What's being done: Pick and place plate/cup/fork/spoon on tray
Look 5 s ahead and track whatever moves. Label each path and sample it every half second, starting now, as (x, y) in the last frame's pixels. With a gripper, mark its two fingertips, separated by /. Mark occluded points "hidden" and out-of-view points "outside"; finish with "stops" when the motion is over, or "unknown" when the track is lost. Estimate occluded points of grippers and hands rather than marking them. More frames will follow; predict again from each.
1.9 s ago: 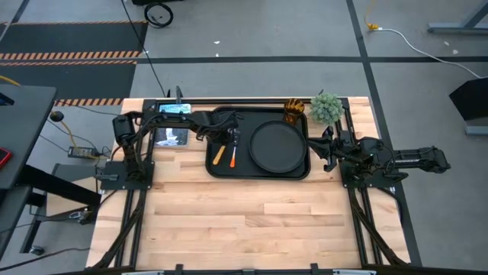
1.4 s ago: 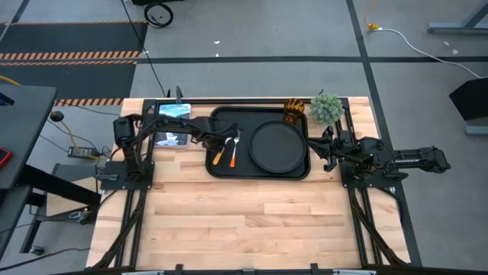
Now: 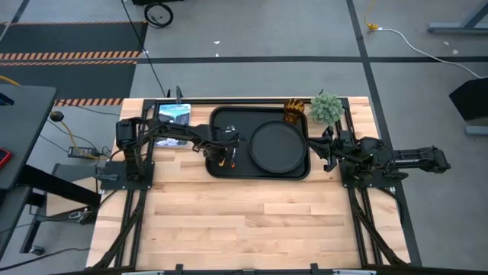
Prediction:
left gripper: (223, 156)/(219, 159) (237, 161)/(233, 164) (250, 166)/(248, 170) (263, 171)/(262, 175) (277, 176)/(276, 180) (265, 215)/(265, 218) (230, 204)/(229, 208) (189, 192)/(187, 196) (171, 203)/(168, 206) (178, 193)/(176, 196) (185, 184)/(183, 188)

